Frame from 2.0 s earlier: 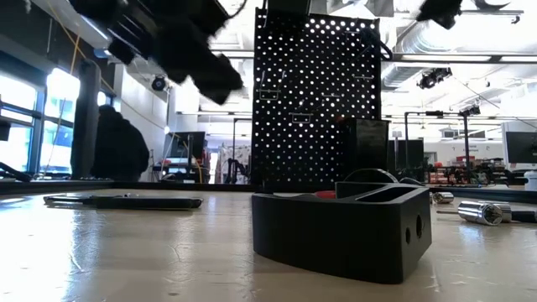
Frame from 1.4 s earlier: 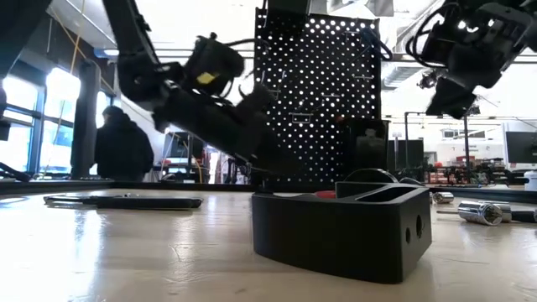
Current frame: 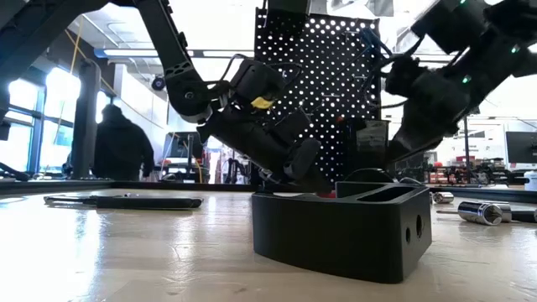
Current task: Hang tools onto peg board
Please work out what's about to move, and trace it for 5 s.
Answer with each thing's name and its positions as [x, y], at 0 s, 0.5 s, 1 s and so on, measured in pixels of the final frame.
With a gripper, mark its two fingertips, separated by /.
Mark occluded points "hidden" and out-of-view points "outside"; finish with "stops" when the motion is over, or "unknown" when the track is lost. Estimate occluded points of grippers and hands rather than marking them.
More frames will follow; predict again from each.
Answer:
red T-handle hex key: [331, 195] [331, 195] [331, 195] [331, 177] [329, 171] [330, 165] [336, 145] [336, 117] [332, 98] [325, 82] [309, 70]
robot's left gripper: [320, 187]/[328, 188] [318, 192]/[324, 193] [318, 194]/[324, 195] [318, 194]/[324, 196] [318, 193]/[324, 195] [327, 196]/[328, 196] [333, 170]/[334, 170] [333, 126]/[333, 125] [322, 101]/[322, 101] [309, 108]/[309, 110] [291, 79]/[290, 83]
robot's right gripper: [380, 162]/[380, 164] [357, 180]/[357, 179] [342, 184]/[342, 182] [342, 206]/[341, 205] [338, 204]/[337, 204] [340, 200]/[339, 199] [347, 177]/[346, 177] [352, 131]/[349, 133] [361, 102]/[356, 107] [368, 96]/[365, 104] [352, 25]/[348, 40]

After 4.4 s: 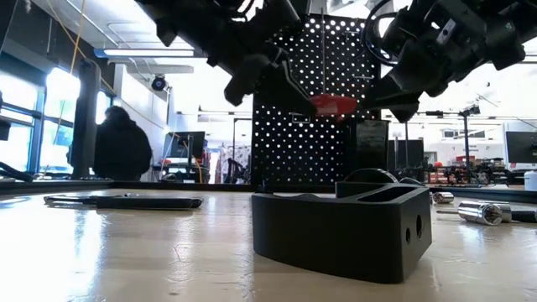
red T-handle hex key: [328, 83] [310, 76] [305, 45] hidden hidden hidden hidden hidden hidden hidden hidden
robot's left gripper: [312, 109]/[312, 111] [294, 87]/[293, 92] [290, 49]/[288, 54] [288, 2]/[287, 7] outside outside outside outside outside outside outside
robot's right gripper: [367, 95]/[363, 103] [357, 51]/[354, 65] [347, 20]/[343, 35] outside/[338, 3] outside outside outside outside outside outside outside

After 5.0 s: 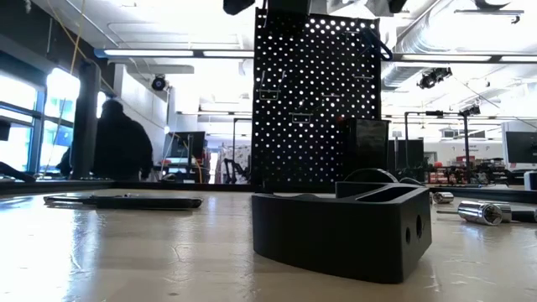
red T-handle hex key: hidden hidden hidden hidden [361, 25] [360, 32] [358, 47] [359, 59] [361, 71] [363, 77] [365, 83]
robot's left gripper: outside outside/[272, 12] [269, 33]/[269, 44] [264, 58]/[264, 68] [265, 57]/[266, 67] [266, 59]/[267, 68] stops
robot's right gripper: outside outside outside outside [362, 11]/[362, 12] [360, 22]/[359, 22] [360, 34]/[360, 34] [358, 48]/[358, 48] [360, 62]/[360, 61] [364, 66]/[363, 66] [365, 68]/[366, 68]

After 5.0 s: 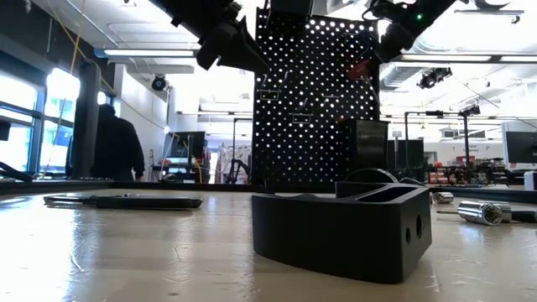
red T-handle hex key: [365, 83] [373, 120] hidden hidden hidden hidden hidden hidden hidden hidden hidden
black crimping pliers: [126, 202] [126, 202] [126, 202] [126, 202] [126, 202] [126, 202] [126, 202] [134, 202] [155, 201] [167, 203] [172, 202]
silver wrench: [102, 199] [102, 199] [102, 199] [102, 199] [102, 199] [102, 199] [102, 199] [102, 199] [113, 198] stops
robot's left gripper: [267, 62]/[267, 70] [263, 67]/[262, 75] [261, 70]/[260, 78] [259, 76]/[258, 84] [210, 152]/[202, 157] [169, 175]/[151, 178] [174, 189]/[158, 192] [172, 206]/[167, 207] [219, 139]/[219, 139] [186, 137]/[186, 137] [117, 195]/[108, 198]
robot's right gripper: [365, 68]/[366, 68] [364, 67]/[364, 67] [368, 64]/[368, 65] [382, 54]/[379, 58] [393, 52]/[386, 60] [394, 83]/[385, 91] [402, 81]/[393, 89] [400, 75]/[391, 83] [393, 57]/[386, 69] [393, 53]/[385, 66] [344, 98]/[338, 107]

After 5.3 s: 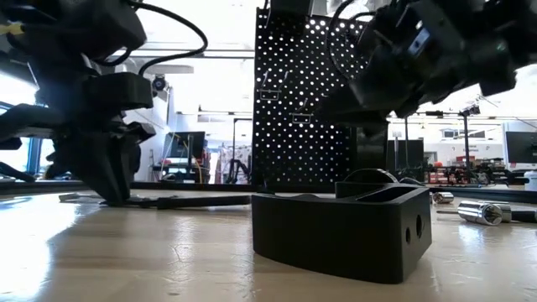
black crimping pliers: [179, 201] [200, 202] [212, 203] [217, 203] [220, 204] [225, 204] [229, 204] [225, 202] [220, 197] [216, 192] [215, 176]
robot's left gripper: [125, 201]/[117, 203] [140, 202]/[138, 203] [143, 215]/[141, 215] [149, 212]/[147, 213] [161, 204]/[160, 205] [162, 207]/[160, 208] [167, 207]/[166, 208] [169, 206]/[167, 207] [176, 201]/[174, 202] [179, 198]/[178, 199] [185, 192]/[184, 193]
robot's right gripper: [319, 109]/[316, 118] [282, 157]/[284, 170] [265, 163]/[271, 185] [296, 181]/[306, 204] [252, 186]/[263, 213] [299, 173]/[307, 197] [288, 189]/[301, 216] [254, 185]/[269, 210] [243, 177]/[259, 197] [243, 173]/[258, 189] [244, 153]/[251, 162]

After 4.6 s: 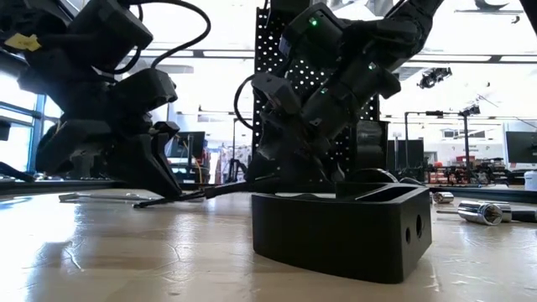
black crimping pliers: [215, 191] [216, 172] [227, 146] [228, 146] [229, 147] [230, 146] [232, 146] [232, 146] [226, 142] [216, 117] [216, 84]
robot's left gripper: [180, 197]/[179, 198] [189, 188]/[188, 189] [208, 146]/[207, 146] [210, 143]/[206, 144] [213, 142]/[199, 130] [221, 157]/[208, 142] [228, 188]/[215, 175] [211, 194]/[207, 191] [197, 192]/[196, 191] [168, 169]/[168, 169] [171, 129]/[171, 129]
robot's right gripper: [243, 172]/[256, 186] [245, 141]/[250, 149] [248, 105]/[249, 108] [250, 107]/[251, 110] [254, 110]/[255, 113] [255, 101]/[256, 104] [256, 104]/[256, 106] [258, 106]/[259, 108] [269, 111]/[270, 118] [274, 95]/[274, 105] [254, 48]/[256, 66]

